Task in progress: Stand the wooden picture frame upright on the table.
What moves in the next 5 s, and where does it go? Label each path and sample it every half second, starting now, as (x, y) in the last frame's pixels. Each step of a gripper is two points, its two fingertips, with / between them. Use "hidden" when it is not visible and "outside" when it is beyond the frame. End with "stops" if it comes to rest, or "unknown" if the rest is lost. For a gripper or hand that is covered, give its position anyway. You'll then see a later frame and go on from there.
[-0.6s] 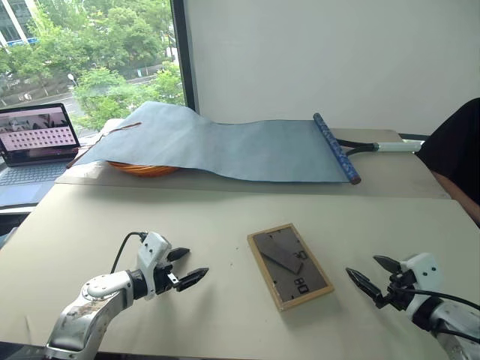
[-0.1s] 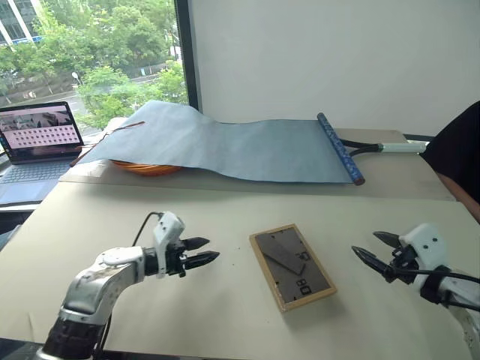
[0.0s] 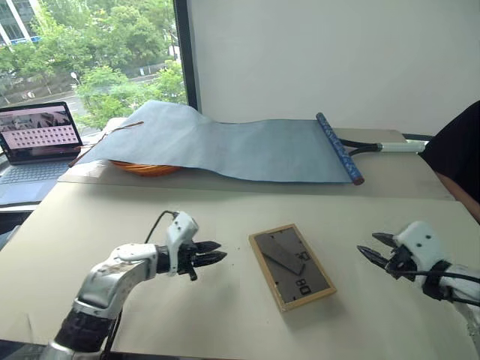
wooden picture frame: (292, 266) (274, 262) (255, 258) (245, 255) (244, 254) (243, 248) (242, 242) (237, 241) (237, 239) (233, 234) (228, 228)
left gripper: (221, 245)/(227, 254) (215, 249)/(219, 255) (209, 253)/(212, 256) (201, 250)/(204, 250) (219, 275)/(224, 272) (226, 267)/(231, 262) (233, 258)/(238, 253) (230, 258)/(235, 252) (230, 255)/(235, 249) (226, 248)/(231, 243) (220, 242)/(225, 237)
right gripper: (372, 234)/(357, 246) (333, 244)/(323, 252) (294, 253)/(289, 258) (279, 259)/(277, 261) (286, 254)/(284, 256) (284, 251)/(281, 253) (281, 248)/(279, 250) (263, 228)/(258, 236) (256, 221)/(248, 236) (259, 211)/(251, 228) (254, 199)/(249, 218)

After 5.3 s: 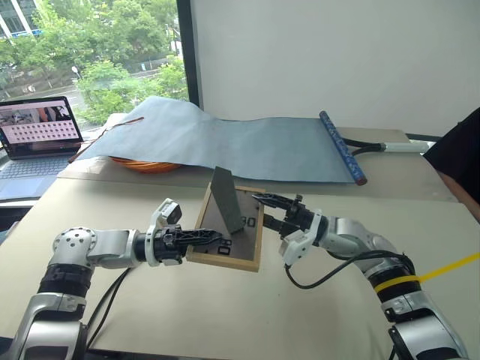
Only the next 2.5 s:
wooden picture frame: (227, 226) (235, 219) (250, 203) (252, 202) (253, 208) (255, 209)
left gripper: (218, 240)/(223, 235) (199, 242)/(208, 235) (187, 243)/(200, 253) (184, 251)/(198, 268) (183, 248)/(197, 265) (176, 238)/(192, 255)
right gripper: (252, 196)/(248, 214) (252, 204)/(251, 216) (257, 215)/(255, 221) (256, 227)/(253, 230) (285, 233)/(276, 240) (324, 242)/(310, 251)

